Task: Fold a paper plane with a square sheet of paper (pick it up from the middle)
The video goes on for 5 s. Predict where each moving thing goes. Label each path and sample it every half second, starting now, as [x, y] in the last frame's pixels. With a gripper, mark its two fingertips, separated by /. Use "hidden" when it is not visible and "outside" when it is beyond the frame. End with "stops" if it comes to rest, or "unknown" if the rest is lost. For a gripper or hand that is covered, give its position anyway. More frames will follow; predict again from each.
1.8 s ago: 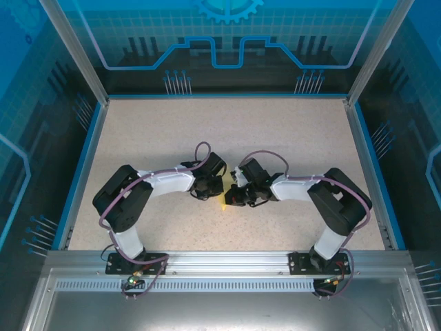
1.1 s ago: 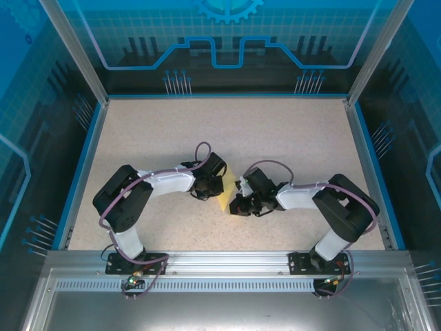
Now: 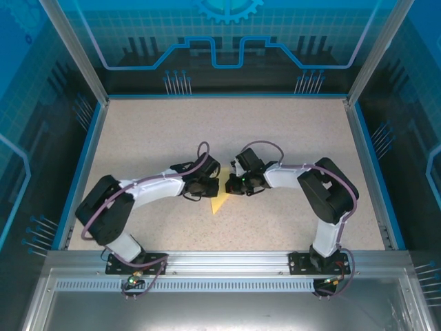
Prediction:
robot's left gripper: [212, 191]/[214, 191] [211, 212]/[211, 212] [211, 214]/[211, 214] [210, 214]/[210, 214] [213, 212]/[213, 212] [211, 213]/[211, 213] [211, 213]/[211, 213] [216, 201]/[218, 200] [210, 202]/[210, 202] stops
robot's right gripper: [227, 192]/[227, 192] [230, 197]/[230, 197] [228, 195]/[228, 195] [217, 208]/[217, 208] [216, 209]/[216, 209] [220, 206]/[220, 206] [240, 191]/[240, 191] [239, 184]/[247, 186] [229, 195]/[237, 198] [229, 196]/[237, 198] [228, 197]/[233, 199]

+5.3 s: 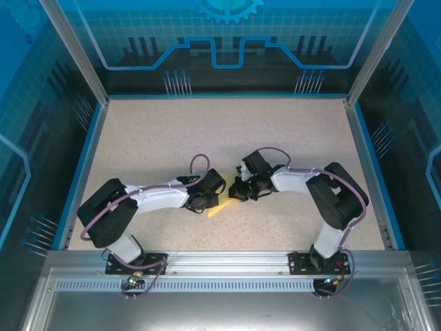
yellow folded paper: [224, 192] [229, 179] [225, 179] [227, 180] [230, 181] [230, 182] [229, 182] [230, 183] [233, 182] [236, 180] [238, 179]
robot's left gripper: [207, 202]/[210, 201] [206, 192]/[225, 195] [205, 181]/[223, 189] [202, 185]/[222, 195] [213, 190]/[227, 201] [216, 190]/[224, 197] [218, 188]/[223, 193] [220, 190]/[221, 190] [224, 193]/[224, 193] [221, 185]/[221, 185] [221, 181]/[221, 181]
robot's right gripper: [229, 198]/[229, 198] [235, 185]/[235, 185] [230, 177]/[230, 177] [233, 186]/[233, 186] [234, 184]/[234, 184] [228, 182]/[228, 182] [225, 181]/[225, 181] [225, 174]/[236, 180] [246, 171]/[258, 178] [256, 164]/[268, 172] [258, 168]/[269, 174]

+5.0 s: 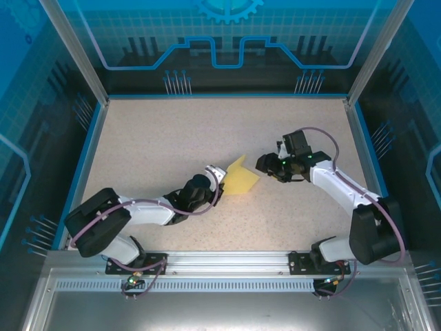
yellow folded paper: [238, 179] [239, 183] [238, 186] stops
robot's left gripper: [221, 181]/[221, 181] [224, 187]/[224, 187] [227, 194]/[227, 194] [228, 196]/[229, 196] [226, 195]/[230, 196] [227, 198]/[229, 198] [226, 196]/[227, 196] [229, 198]/[229, 198] [231, 198]/[231, 198] [232, 200]/[232, 200] [231, 200]/[234, 200]
robot's right gripper: [258, 168]/[268, 174] [241, 181]/[245, 183] [240, 184]/[244, 186] [239, 186]/[243, 188] [238, 188]/[243, 190] [238, 188]/[243, 190] [238, 189]/[243, 190] [237, 183]/[241, 183] [241, 191]/[244, 192] [237, 190]/[244, 192] [236, 190]/[244, 193]

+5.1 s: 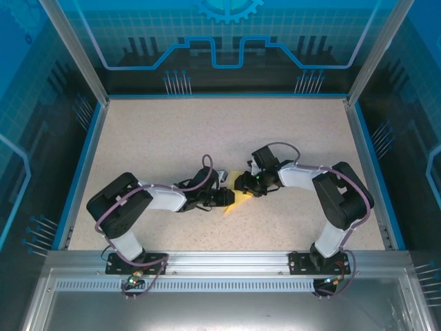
robot's left gripper: [230, 199]/[234, 199] [226, 197]/[230, 196] [232, 199]/[234, 199] [230, 200]/[231, 200] [230, 200]/[231, 200] [228, 190]/[230, 190] [231, 195]/[232, 195] [231, 199]/[232, 199] stops

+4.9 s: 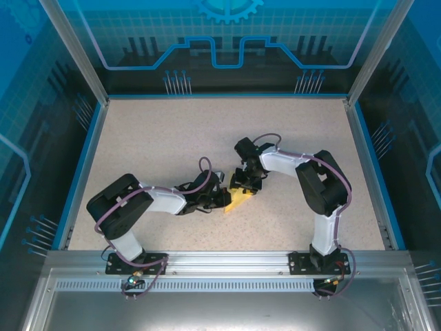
robot's right gripper: [236, 193]/[246, 195] [236, 178]/[248, 180] [237, 188]/[237, 188] [234, 195]/[234, 195] [237, 191]/[237, 191] [241, 181]/[241, 181] [252, 161]/[252, 161] [235, 181]/[235, 181] [235, 191]/[235, 191] stops

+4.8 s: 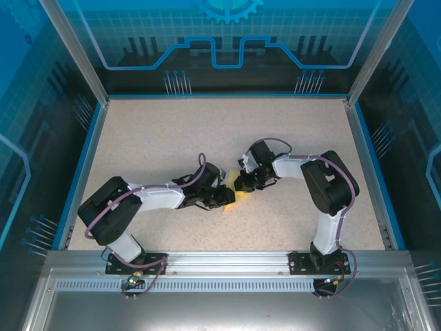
robot's left gripper: [231, 201]/[234, 200] [230, 205]/[233, 204] [228, 207]/[231, 206] [227, 209]/[229, 208] [225, 209]/[225, 209] stops
robot's right gripper: [235, 191]/[235, 191] [235, 191]/[235, 191] [235, 191]/[235, 191] [235, 191]/[235, 191] [235, 192]/[235, 192] [235, 191]/[235, 191] [232, 191]/[232, 191] [230, 203]/[230, 203] [228, 203]/[228, 203] [228, 203]/[228, 203] [230, 200]/[230, 200]

